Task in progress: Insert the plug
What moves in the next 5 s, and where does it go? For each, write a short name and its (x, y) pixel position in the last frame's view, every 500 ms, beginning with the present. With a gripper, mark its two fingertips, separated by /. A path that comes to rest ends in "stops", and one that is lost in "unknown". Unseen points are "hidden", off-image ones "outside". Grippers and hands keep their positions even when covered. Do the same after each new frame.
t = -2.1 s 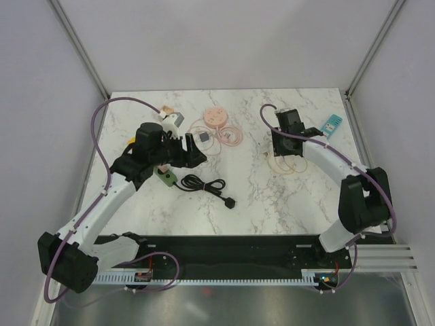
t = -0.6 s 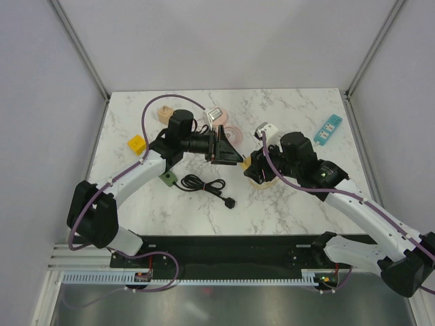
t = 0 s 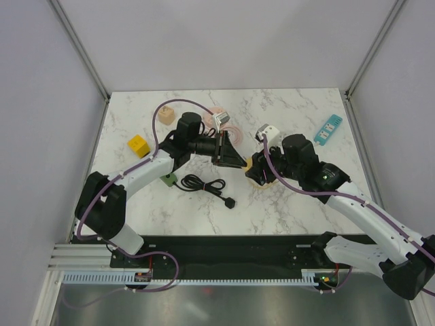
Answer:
yellow charger plug with cable: (249, 164) (250, 160) (253, 148) (256, 135) (257, 138) (256, 139) hidden (336, 134) (334, 129) (331, 125) (330, 124)
robot's left gripper: (245, 166)/(246, 165) (247, 164)/(247, 164) (249, 150)/(249, 149) (250, 136)/(250, 135) (252, 140)/(251, 139) (254, 148)/(251, 143) (224, 142)/(239, 143) (206, 151)/(224, 157) (201, 152)/(220, 159) stops
robot's right gripper: (246, 173)/(255, 166) (245, 171)/(261, 161) (257, 148)/(274, 152) (260, 146)/(267, 154) (258, 136)/(261, 142) (257, 136)/(259, 140) (311, 127)/(317, 133) (345, 136)/(351, 141) (334, 127)/(340, 130) (329, 119)/(335, 123) (328, 122)/(334, 125)

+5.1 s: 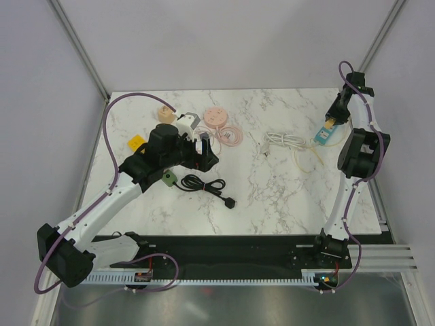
robot's left gripper: (198, 152)/(217, 159) (196, 151)/(216, 157) (195, 150)/(215, 156) (195, 150)/(215, 156) (194, 150)/(213, 156) (192, 141)/(212, 143) (173, 112)/(192, 109) (154, 109)/(175, 109) (153, 116)/(173, 118) (162, 114)/(181, 118) (199, 126)/(212, 135)
robot's right gripper: (328, 121)/(334, 124) (328, 122)/(333, 126) (326, 123)/(332, 126) (323, 123)/(332, 128) (318, 124)/(334, 132) (293, 112)/(313, 120) (266, 138)/(284, 144) (263, 131)/(280, 136) stops

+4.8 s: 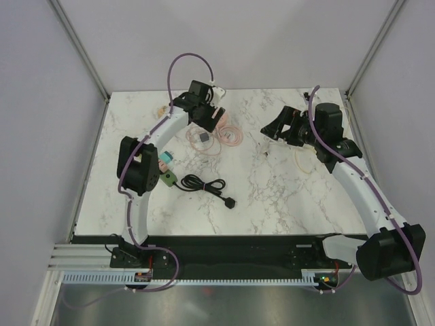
gray charger plug with pink cable: (205, 137) hidden hidden (229, 109) (239, 113) (238, 115) (235, 114) (234, 115) (234, 117) (235, 118) (237, 119)
robot's left gripper: (199, 118)/(213, 128) (199, 134)/(210, 141) (206, 137)/(210, 140) (228, 116)/(231, 113) (240, 118)/(241, 113) (240, 120)/(241, 114) (237, 120)/(238, 113) (236, 121)/(236, 115) (236, 123)/(237, 116) (237, 124)/(238, 118) (239, 125)/(240, 119)
robot's right gripper: (263, 130)/(280, 135) (263, 130)/(280, 134) (266, 130)/(284, 135) (263, 118)/(284, 118) (240, 122)/(262, 109) (233, 119)/(253, 107) (230, 119)/(248, 108) (230, 120)/(248, 109) (229, 122)/(246, 112) (228, 125)/(246, 115) (229, 124)/(243, 116)

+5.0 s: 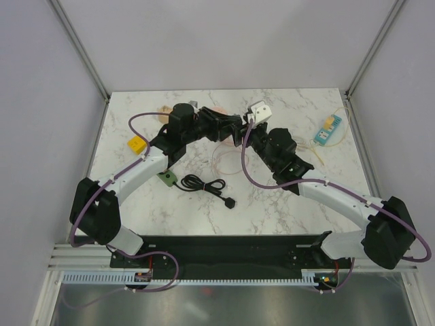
gray charger plug with pink cable: (237, 120) (241, 117) (261, 113) (255, 147) (275, 133) (324, 127) (323, 129) (322, 131) stops
robot's left gripper: (239, 125)/(240, 119) (238, 127)/(240, 113) (224, 134)/(230, 119) (203, 140)/(214, 135) (193, 145)/(208, 144) (191, 147)/(206, 147) (191, 149)/(206, 149) stops
robot's right gripper: (229, 124)/(244, 116) (234, 118)/(239, 116) (261, 114)/(267, 112) (255, 149)/(257, 146) (275, 131)/(280, 133) (324, 124)/(329, 127) (325, 129)/(331, 132) (323, 130)/(328, 132) stops

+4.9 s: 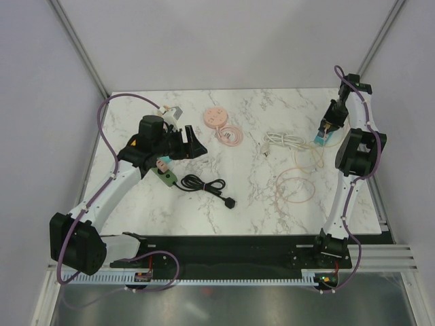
round pink power strip: (215, 117) (215, 117) (215, 117) (215, 117) (215, 117) (215, 117) (215, 117) (218, 122) (227, 134) stops
robot's left gripper: (191, 151)/(206, 150) (191, 151)/(206, 150) (191, 151)/(206, 150) (190, 150)/(205, 149) (189, 149)/(204, 148) (184, 144)/(199, 141) (180, 143)/(195, 138) (176, 141)/(192, 136) (161, 116)/(179, 111) (157, 111)/(177, 111) (154, 112)/(173, 115)
robot's right gripper: (322, 130)/(327, 133) (322, 130)/(327, 133) (321, 129)/(329, 133) (321, 122)/(334, 129) (321, 110)/(337, 118) (249, 125)/(263, 126) (221, 143)/(232, 140) (224, 144)/(229, 142) (239, 162)/(247, 159) (233, 148)/(249, 141) (237, 142)/(256, 136)

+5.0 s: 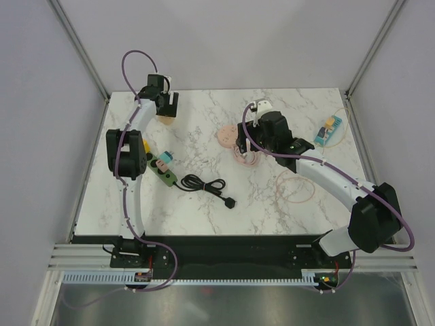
tan cube plug adapter: (166, 115) (168, 117) (185, 119) (213, 135) (224, 157) (226, 162) (229, 160) (230, 159) (226, 153) (231, 131) (242, 112)
robot's left gripper: (154, 112)/(173, 115) (161, 116)/(174, 118) (175, 121)/(187, 122) (206, 137)/(211, 137) (218, 159)/(220, 163) (219, 161)/(221, 165) (223, 159)/(224, 163) (224, 158)/(225, 161) (224, 146)/(229, 149) (208, 121)/(216, 117) (222, 129)/(229, 121)
robot's right gripper: (237, 142)/(256, 136) (238, 142)/(257, 136) (238, 139)/(258, 133) (238, 161)/(248, 139) (236, 165)/(236, 136) (238, 173)/(234, 145) (234, 172)/(229, 143) (231, 166)/(228, 148) (228, 161)/(227, 142) (227, 142)/(235, 124) (237, 118)/(253, 106)

